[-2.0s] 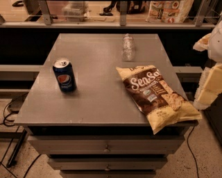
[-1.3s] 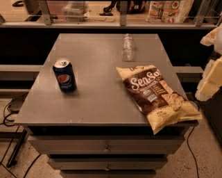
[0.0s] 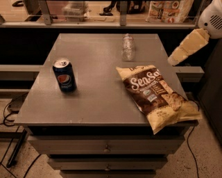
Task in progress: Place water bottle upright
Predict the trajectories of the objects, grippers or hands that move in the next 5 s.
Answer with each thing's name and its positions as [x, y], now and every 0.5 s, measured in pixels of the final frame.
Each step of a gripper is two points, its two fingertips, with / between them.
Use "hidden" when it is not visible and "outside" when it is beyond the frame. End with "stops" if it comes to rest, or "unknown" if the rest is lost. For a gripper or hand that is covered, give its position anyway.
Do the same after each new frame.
white gripper with yellow fingers: [170, 62]/[189, 39] [162, 59]/[181, 37] [142, 53]/[163, 34] [123, 49]/[146, 31] [118, 43]/[145, 28] [116, 40]/[147, 27] [112, 40]/[147, 31] [109, 38]/[143, 33] [107, 39]/[141, 35] [107, 41]/[140, 39] [107, 44]/[139, 42]

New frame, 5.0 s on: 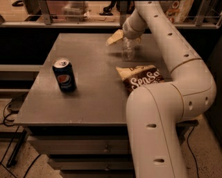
clear plastic water bottle: [128, 48] [128, 48] [127, 48] [127, 41] [126, 35] [129, 24] [134, 17] [133, 17] [132, 16] [135, 12] [139, 8]
white gripper with yellow fingers: [107, 44]/[139, 42] [110, 44]/[135, 42] [118, 44]/[130, 42] [118, 38]/[129, 35] [117, 31]/[128, 29] [117, 21]/[128, 18] [121, 11]/[131, 8] [120, 12]/[130, 8] [119, 13]/[129, 8] [121, 13]/[131, 6] [125, 7]/[135, 1]

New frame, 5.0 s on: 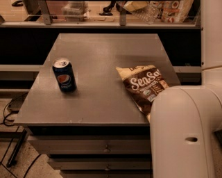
clear plastic water bottle: [139, 8] [142, 7] [143, 12] [144, 18] [144, 21] [146, 19] [153, 19] [155, 21] [154, 22] [152, 21] [147, 21]
white gripper with yellow fingers: [125, 7]/[135, 1] [126, 6]/[136, 0] [129, 11]/[138, 3] [133, 18]/[141, 8] [135, 20]/[142, 10] [137, 17]/[145, 7] [145, 16]/[152, 6] [147, 18]/[154, 8] [146, 21]/[154, 10] [145, 20]/[152, 9] [141, 21]/[148, 8]

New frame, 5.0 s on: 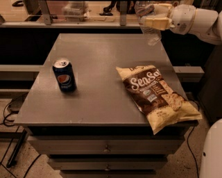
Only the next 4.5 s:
clear plastic water bottle: [147, 21] [147, 21] [148, 23] [149, 25] [150, 27] [151, 29] [152, 33] [153, 35] [153, 37] [153, 39]
white gripper with yellow fingers: [141, 21]/[148, 8] [141, 21]/[149, 9] [142, 22]/[150, 11] [143, 24]/[152, 14] [145, 26]/[154, 16] [146, 30]/[156, 19] [147, 34]/[157, 23] [148, 36]/[158, 25] [148, 37]/[159, 28] [148, 40]/[159, 30]

